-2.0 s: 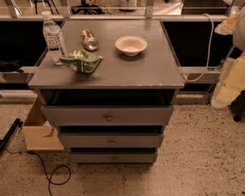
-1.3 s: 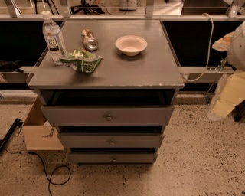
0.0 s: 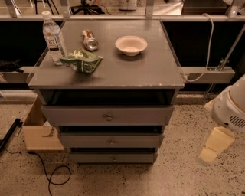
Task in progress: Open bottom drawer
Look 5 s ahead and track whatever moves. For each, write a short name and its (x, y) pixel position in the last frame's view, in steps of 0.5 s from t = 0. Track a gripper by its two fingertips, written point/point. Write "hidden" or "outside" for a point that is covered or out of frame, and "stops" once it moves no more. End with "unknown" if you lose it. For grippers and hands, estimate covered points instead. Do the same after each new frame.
robot gripper with yellow fingers: (204, 106)/(199, 163) (203, 109)/(198, 164) (200, 114)/(195, 167) (194, 120)/(189, 172) (188, 125)/(181, 179) (185, 127)/(177, 182) (179, 136)/(166, 191) (164, 139)/(147, 187) (161, 139)/(143, 182) (163, 140)/(144, 181) (164, 138)/(143, 174)

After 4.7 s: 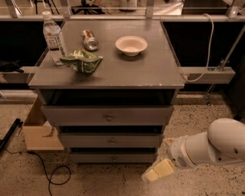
robot gripper with yellow fingers: (163, 140)/(143, 179) (165, 138)/(143, 172) (166, 137)/(143, 170) (157, 133)/(137, 161) (149, 134)/(129, 157) (142, 136)/(121, 156) (140, 140)/(119, 158) (143, 145)/(122, 162) (147, 148)/(125, 163) (148, 147)/(125, 163) (147, 145)/(124, 164)

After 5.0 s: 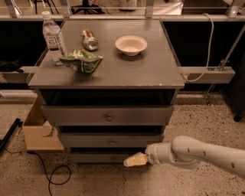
robot gripper with yellow fingers: (147, 145)/(124, 164) (147, 144)/(124, 165) (148, 143)/(124, 167) (149, 142)/(125, 168) (152, 140)/(128, 168) (152, 139)/(129, 167) (151, 142)/(129, 170) (154, 145)/(132, 172) (154, 146)/(132, 172) (154, 147)/(133, 172) (158, 152)/(137, 174)

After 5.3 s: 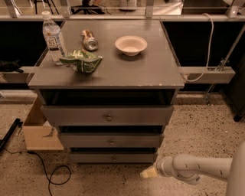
robot gripper with yellow fingers: (160, 155)/(140, 176) (159, 154)/(140, 176) (158, 155)/(137, 178) (156, 156)/(135, 181) (154, 156)/(134, 181) (148, 154)/(130, 179) (140, 151)/(124, 176) (139, 150)/(123, 173) (137, 148)/(122, 170) (137, 148)/(123, 170) (137, 149)/(125, 167)

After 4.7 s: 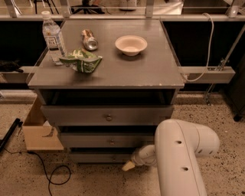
gray drawer with round knob: (113, 155) (113, 155) (113, 156) (113, 157) (113, 157) (113, 158) (113, 158) (113, 158) (113, 158) stops
robot gripper with yellow fingers: (137, 149)/(123, 170) (137, 149)/(125, 166) (136, 149)/(128, 162) (136, 150)/(130, 160) (137, 150)/(130, 160) (137, 151)/(130, 162) (137, 152)/(130, 162) (137, 152)/(129, 163) (140, 152)/(127, 171) (144, 153)/(126, 178) (145, 156)/(130, 176)

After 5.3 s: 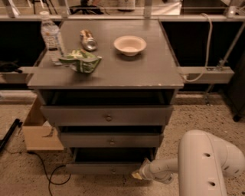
gray drawer with round knob: (113, 162) (113, 162) (113, 162) (113, 162) (113, 162) (112, 164) (112, 165) (112, 166) (112, 166) (112, 167) (111, 168)
robot gripper with yellow fingers: (146, 158)/(132, 175) (146, 159)/(136, 170) (145, 159)/(136, 171) (145, 159)/(134, 173) (145, 160)/(130, 180) (146, 163)/(129, 189) (147, 163)/(129, 191) (148, 166)/(130, 194) (148, 167)/(130, 194) (149, 169)/(131, 194) (149, 171)/(133, 194)

